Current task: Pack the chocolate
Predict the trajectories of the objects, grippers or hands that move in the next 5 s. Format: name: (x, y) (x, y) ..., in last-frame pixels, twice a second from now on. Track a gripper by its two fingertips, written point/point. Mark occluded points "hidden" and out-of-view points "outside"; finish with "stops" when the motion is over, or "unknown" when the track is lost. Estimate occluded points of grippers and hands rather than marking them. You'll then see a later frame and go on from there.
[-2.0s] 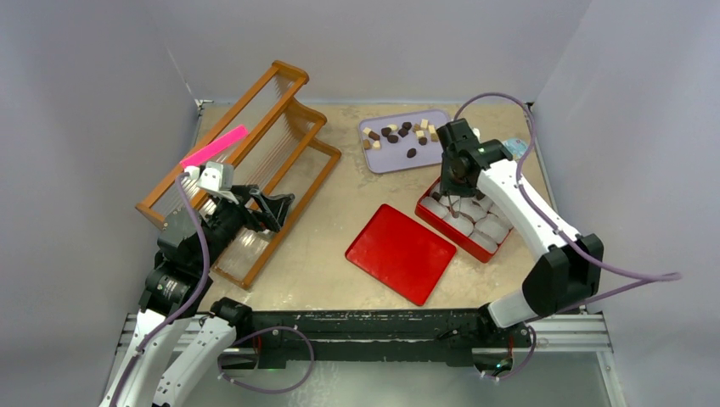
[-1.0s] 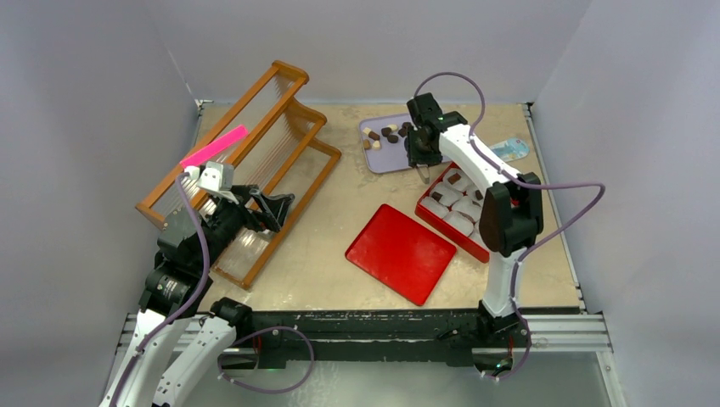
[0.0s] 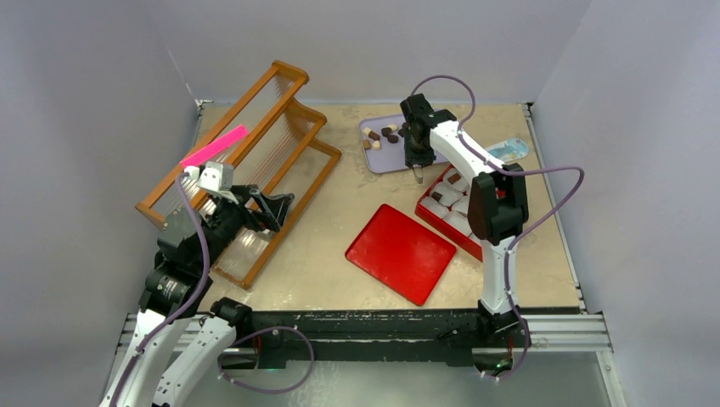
black-tipped metal tongs: (414, 157) (414, 157) (416, 158) (426, 161) (451, 185) (464, 204) (467, 212) (467, 199) (455, 177) (437, 155) (433, 152)
robot's right gripper: (413, 166)/(420, 166) (414, 166)/(420, 166) (416, 167)/(422, 167) (424, 162)/(431, 161) (451, 188)/(458, 188) (465, 216)/(472, 217) (467, 221)/(476, 222) (467, 212)/(478, 213) (452, 170)/(461, 172) (434, 161)/(443, 160) (430, 160)/(439, 158)

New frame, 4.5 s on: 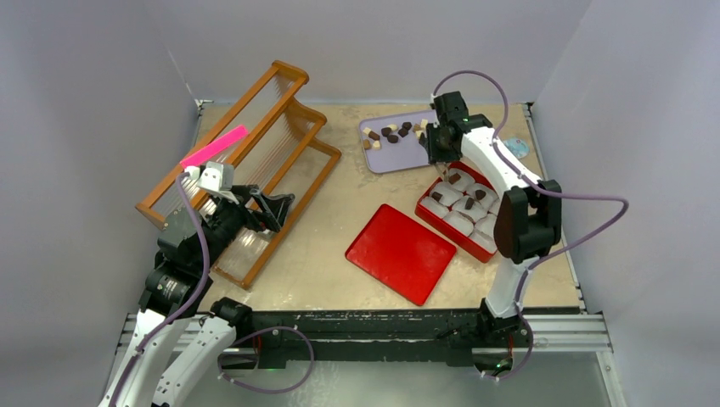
dark round chocolate: (422, 141) (422, 141) (422, 141) (422, 141) hidden hidden hidden hidden hidden hidden (488, 227)
black-tipped metal tongs: (435, 154) (433, 152) (430, 151) (432, 153) (443, 160) (459, 184) (472, 210) (481, 223) (486, 230) (485, 228) (485, 208)
robot's right gripper: (433, 162)/(442, 161) (429, 159)/(439, 158) (430, 160)/(437, 158) (433, 160)/(439, 159) (443, 158)/(449, 157) (457, 188)/(464, 189) (471, 211)/(478, 213) (480, 229)/(487, 232) (482, 237)/(489, 240) (480, 236)/(492, 241) (481, 213)/(491, 218)

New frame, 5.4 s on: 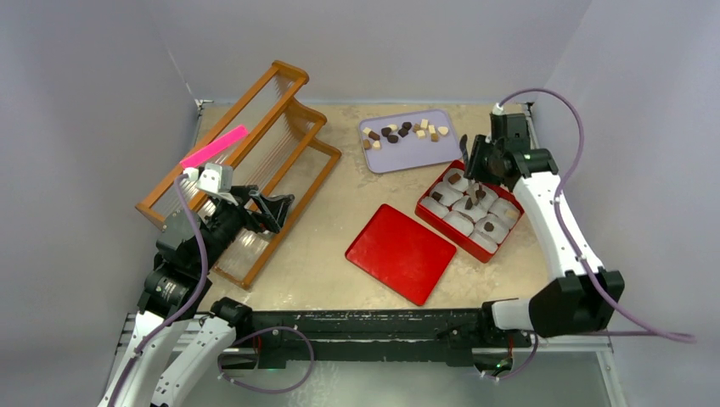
black-tipped metal tongs: (470, 169) (458, 150) (455, 144) (453, 143) (451, 144) (451, 143) (461, 133) (459, 168) (453, 199) (447, 220) (445, 222)
robot's right gripper: (467, 174)/(478, 176) (456, 153)/(467, 154) (453, 145)/(463, 144) (452, 151)/(463, 149) (449, 151)/(458, 149) (452, 150)/(458, 149) (459, 138)/(465, 137) (458, 172)/(464, 171) (457, 209)/(463, 209) (444, 223)/(450, 223) (440, 226)/(448, 227)

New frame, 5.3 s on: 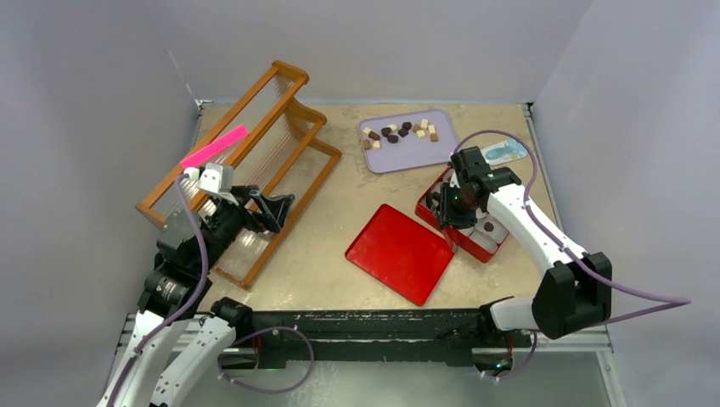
black-tipped metal tongs: (443, 224) (444, 223) (444, 186) (444, 172) (443, 160) (442, 150) stops
robot's right gripper: (440, 227)/(449, 228) (442, 227)/(452, 228) (442, 192)/(452, 193) (441, 163)/(450, 161) (439, 155)/(449, 153) (439, 154)/(449, 153) (440, 155)/(447, 153) (442, 155)/(448, 153) (443, 152)/(448, 151) (438, 150)/(447, 147) (437, 155)/(446, 152)

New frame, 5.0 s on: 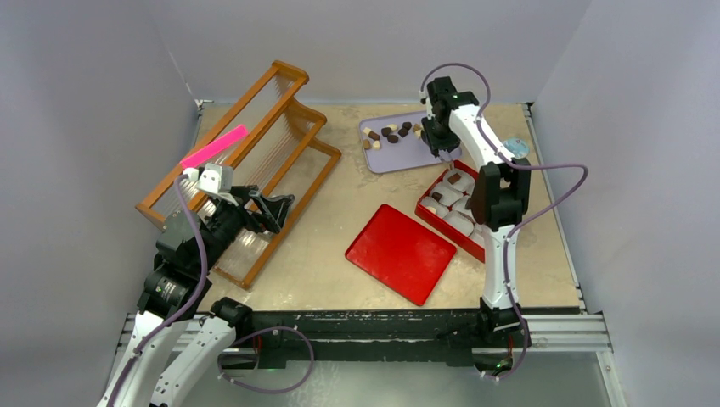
black-tipped metal tongs: (439, 148) (438, 148) (436, 150) (434, 151) (434, 151) (445, 171) (455, 193) (459, 211) (463, 229) (461, 215) (449, 178)
robot's right gripper: (437, 155)/(446, 152) (437, 156)/(444, 153) (439, 159)/(444, 157) (434, 157)/(439, 155) (434, 158)/(439, 156) (443, 172)/(448, 171) (466, 215)/(473, 216) (465, 239)/(474, 240) (462, 241)/(472, 242) (460, 220)/(471, 222) (445, 181)/(456, 181)

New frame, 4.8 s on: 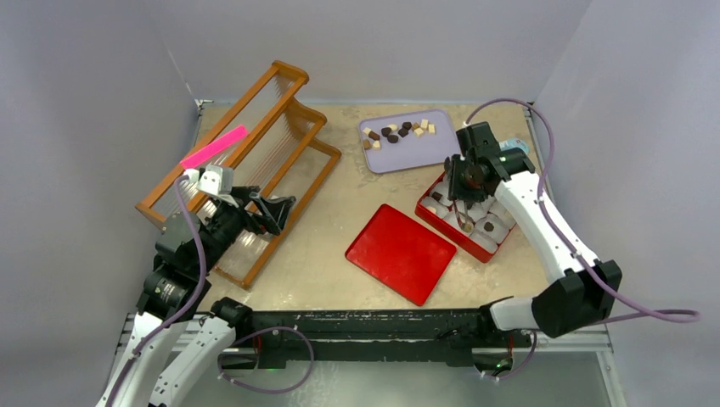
black-tipped metal tongs: (456, 195) (442, 159) (443, 150) (441, 139) (439, 140) (439, 143) (439, 144) (439, 144) (447, 138) (447, 142) (439, 148)
robot's right gripper: (453, 197)/(463, 198) (441, 166)/(452, 165) (442, 155)/(452, 153) (439, 144)/(448, 143) (436, 147)/(445, 146) (438, 150)/(446, 148) (439, 153)/(446, 152) (439, 153)/(445, 151) (446, 143)/(452, 142) (445, 148)/(453, 147) (435, 152)/(443, 151)

